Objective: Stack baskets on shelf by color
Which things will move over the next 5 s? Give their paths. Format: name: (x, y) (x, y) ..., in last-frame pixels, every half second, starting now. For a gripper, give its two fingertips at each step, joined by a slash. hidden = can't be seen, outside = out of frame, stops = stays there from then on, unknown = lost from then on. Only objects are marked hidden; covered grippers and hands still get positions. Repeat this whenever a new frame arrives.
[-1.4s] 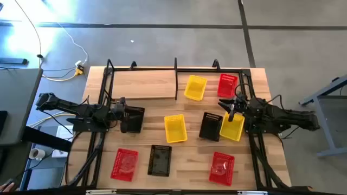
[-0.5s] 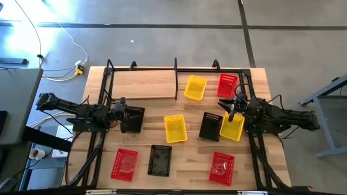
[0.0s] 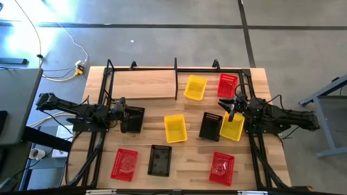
robot's right gripper: (217, 103)/(218, 100) (217, 103)/(218, 100) (217, 103)/(218, 100) (217, 103)/(218, 100) (218, 99)/(219, 97) (228, 84)/(229, 82) (212, 83)/(213, 81) (194, 93)/(196, 92) (185, 108)/(188, 107) (183, 119)/(186, 118) (182, 123)/(186, 121)

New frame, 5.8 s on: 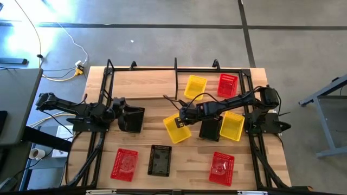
yellow plastic basket: (177, 128) (166, 117) (161, 105) (160, 95) (159, 93) (158, 93) (158, 93) (159, 91) (161, 88) (163, 86) (165, 83)
robot's left gripper: (140, 109)/(140, 113) (140, 106)/(140, 111) (147, 107)/(147, 113) (156, 108)/(157, 113) (160, 107)/(161, 112) (159, 103)/(159, 106) (158, 107)/(158, 107) (157, 105)/(157, 105) (160, 97)/(160, 97) (162, 95)/(162, 95) (163, 94)/(163, 94)
robot's right gripper: (182, 121)/(183, 121) (170, 112)/(170, 112) (168, 92)/(168, 92) (168, 87)/(168, 87) (167, 86)/(167, 86) (166, 88)/(166, 88) (165, 88)/(168, 87) (168, 84)/(172, 82) (175, 76)/(179, 73) (186, 62)/(190, 59) (187, 60)/(191, 57)

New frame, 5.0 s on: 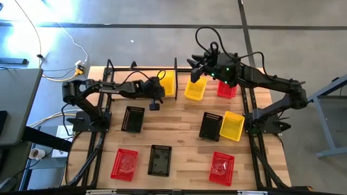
robot's left gripper: (163, 94)/(163, 94) (163, 93)/(163, 93) (163, 92)/(163, 94) (161, 89)/(161, 94) (154, 87)/(156, 93) (139, 94)/(142, 98) (126, 103)/(131, 105) (121, 110)/(126, 111) (121, 113)/(127, 115) (122, 118)/(127, 119) (127, 120)/(127, 120)
robot's right gripper: (187, 60)/(191, 57) (187, 61)/(191, 57) (187, 61)/(191, 57) (188, 62)/(191, 59) (188, 62)/(192, 59) (189, 69)/(193, 66) (190, 72)/(193, 69) (187, 79)/(190, 75) (188, 81)/(190, 77) (189, 82)/(191, 78) (190, 83)/(192, 79)

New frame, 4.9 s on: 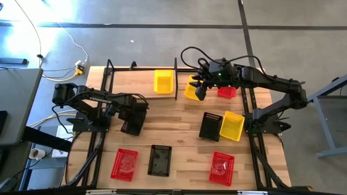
black plastic basket: (134, 121) (140, 113) (146, 105) (142, 90) (141, 84) (142, 83) (144, 82) stops
robot's left gripper: (126, 120)/(126, 120) (135, 115)/(135, 115) (138, 102)/(138, 102) (134, 89)/(134, 89) (133, 84)/(133, 84) (134, 84)/(134, 84) (138, 83)/(138, 82) (136, 83)/(137, 83) (136, 83)/(138, 83) (136, 82)/(138, 82) (135, 77)/(137, 77)

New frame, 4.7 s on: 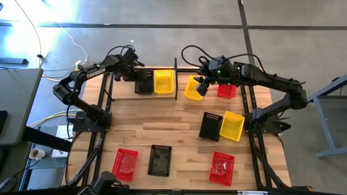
red plastic basket: (222, 168) (222, 168) (222, 168) (222, 168) (222, 168) (222, 168) (222, 168) (219, 169) (215, 170) (211, 170) (200, 154)
robot's left gripper: (135, 81)/(138, 81) (134, 76)/(136, 76) (138, 78)/(141, 79) (145, 98)/(146, 100) (145, 112)/(146, 114) (145, 114)/(146, 117) stops
robot's right gripper: (194, 78)/(196, 74) (196, 81)/(199, 76) (200, 94)/(202, 91) (205, 115)/(209, 112) (218, 135)/(222, 133) (225, 156)/(230, 155) (229, 165)/(233, 164) (230, 168)/(234, 166) (228, 167)/(231, 167) (220, 166)/(220, 166) (203, 148)/(203, 148)

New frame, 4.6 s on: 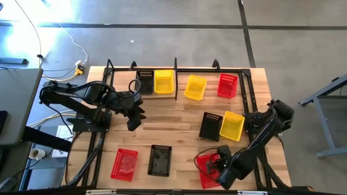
red plastic basket: (210, 171) (198, 150) (185, 130) (174, 113) (170, 109) (167, 107) (164, 106) (162, 106) (160, 105) stops
robot's left gripper: (145, 112)/(146, 117) (145, 112)/(146, 117) (146, 117)/(147, 123) (155, 121)/(155, 128) (164, 123)/(164, 129) (164, 119)/(164, 125) (162, 120)/(162, 123) (161, 119)/(161, 119) (157, 114)/(157, 117) (157, 117)/(157, 118) (157, 117)/(157, 118)
robot's right gripper: (217, 164)/(217, 164) (199, 142)/(199, 142) (188, 119)/(188, 119) (182, 106)/(182, 106) (177, 100)/(177, 100) (174, 101)/(174, 101) (171, 102)/(171, 102) (171, 102)/(171, 102) (168, 104)/(168, 104) stops

